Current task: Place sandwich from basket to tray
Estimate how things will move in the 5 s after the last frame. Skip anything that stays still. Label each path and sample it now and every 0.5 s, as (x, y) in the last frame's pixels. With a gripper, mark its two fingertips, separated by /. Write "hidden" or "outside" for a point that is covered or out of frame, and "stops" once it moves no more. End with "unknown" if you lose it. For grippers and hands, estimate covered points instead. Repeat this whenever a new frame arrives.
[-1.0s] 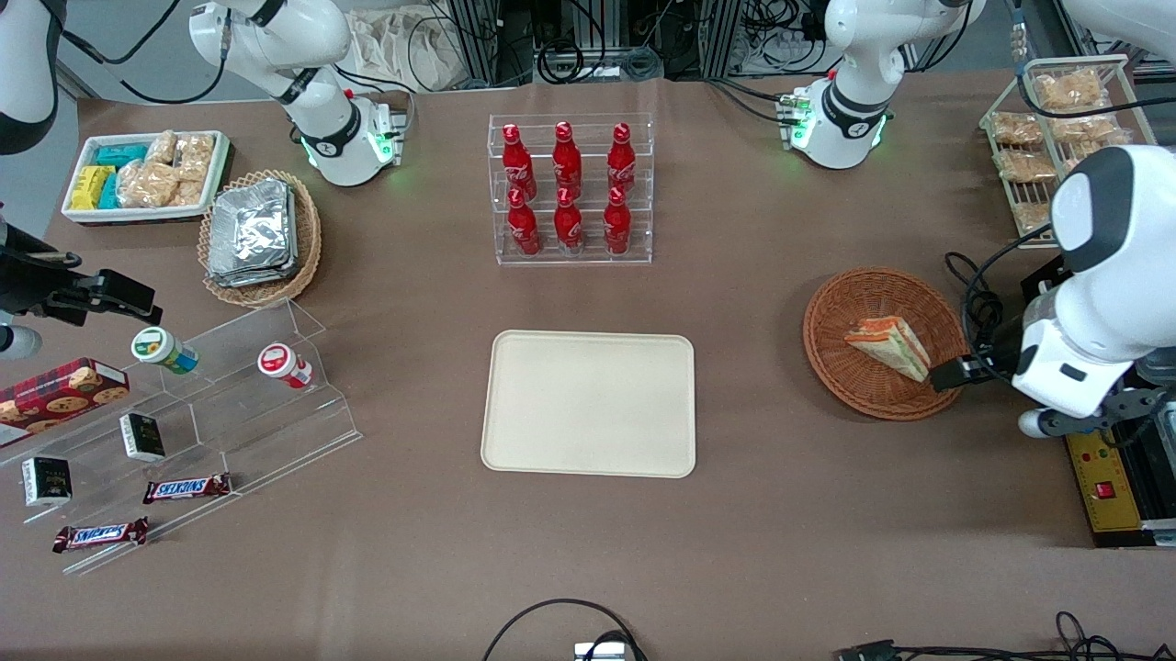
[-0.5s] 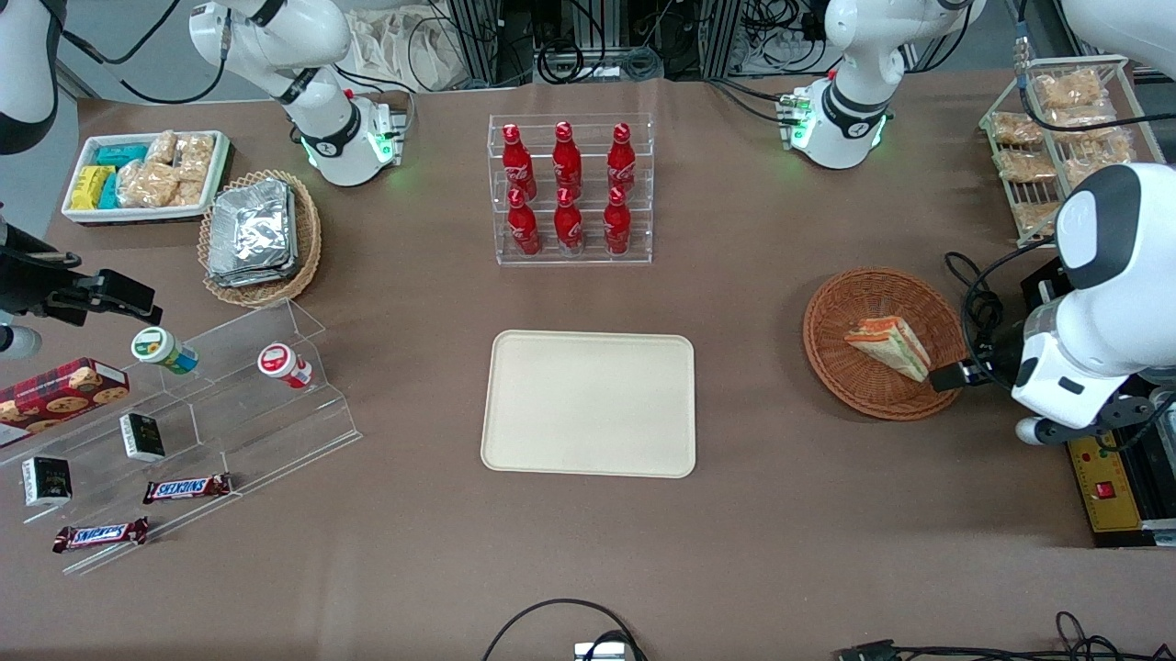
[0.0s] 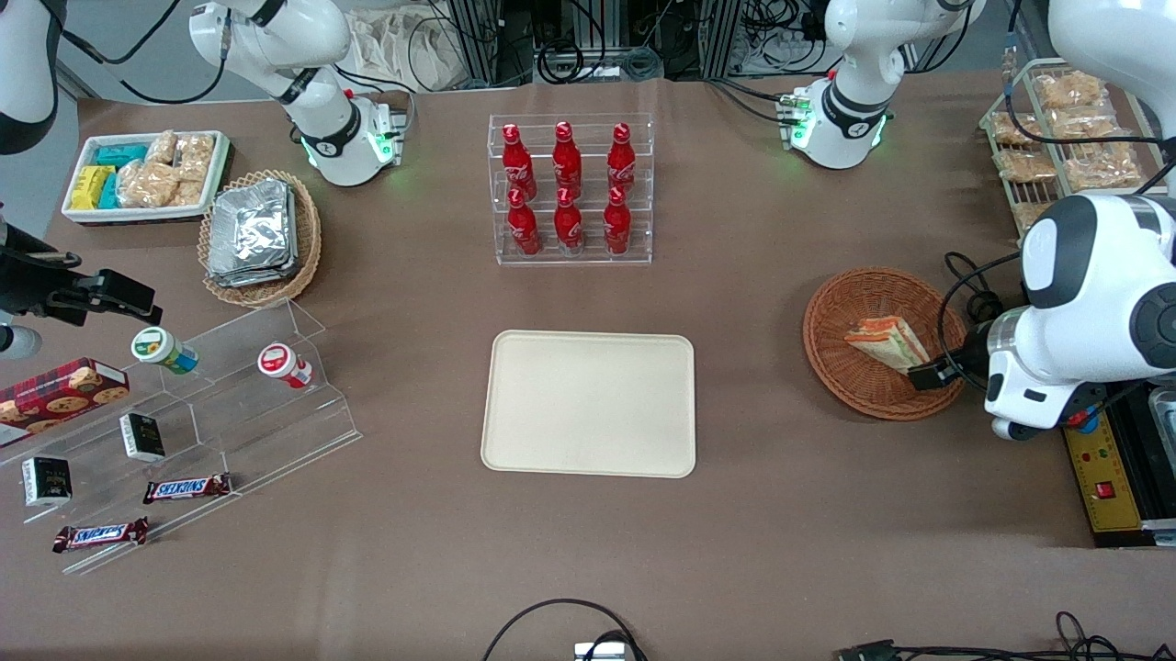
triangular sandwich: (891, 345) (891, 345) (891, 345) (891, 345) (891, 345) (896, 349) (879, 365) (769, 391) (695, 404) hidden (660, 411)
gripper: (916, 373)/(967, 345) (899, 383)/(932, 343) (894, 372)/(919, 330) (886, 360)/(910, 319) (879, 357)/(901, 319) (891, 351)/(899, 336) (882, 358)/(888, 350) (769, 380)/(778, 375) (682, 397)/(692, 395) (661, 395)/(670, 395) (653, 393)/(685, 393)

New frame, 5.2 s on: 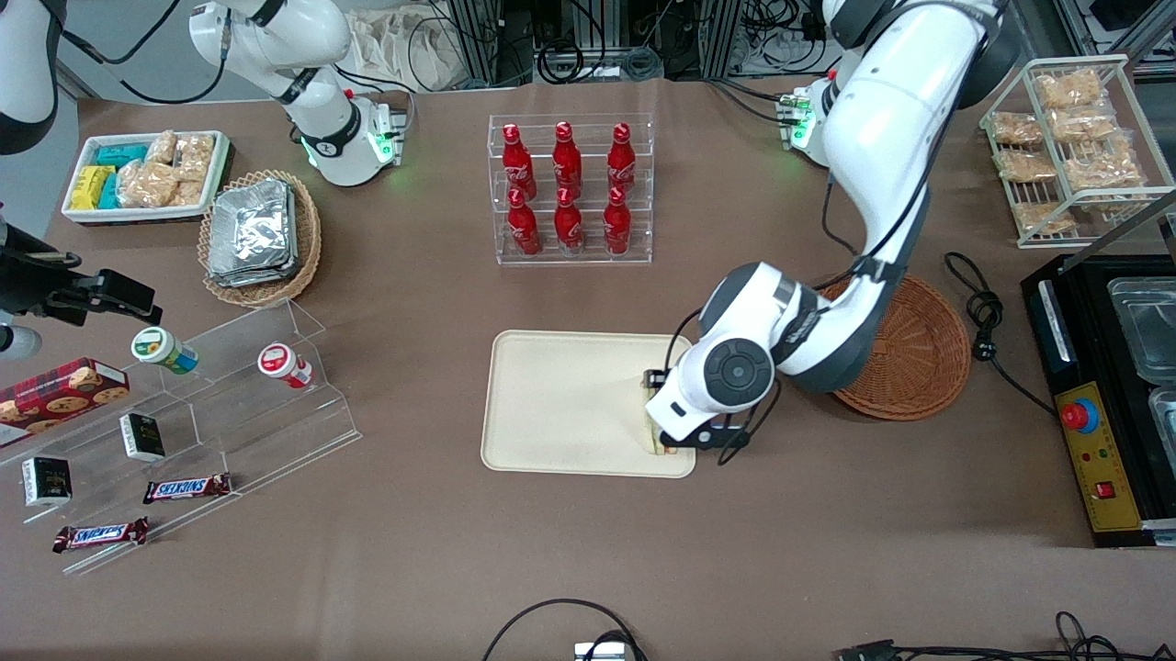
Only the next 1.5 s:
gripper: (664, 382)/(711, 381) (756, 367)/(814, 362) (875, 355)/(938, 350) (960, 381)/(1021, 366)

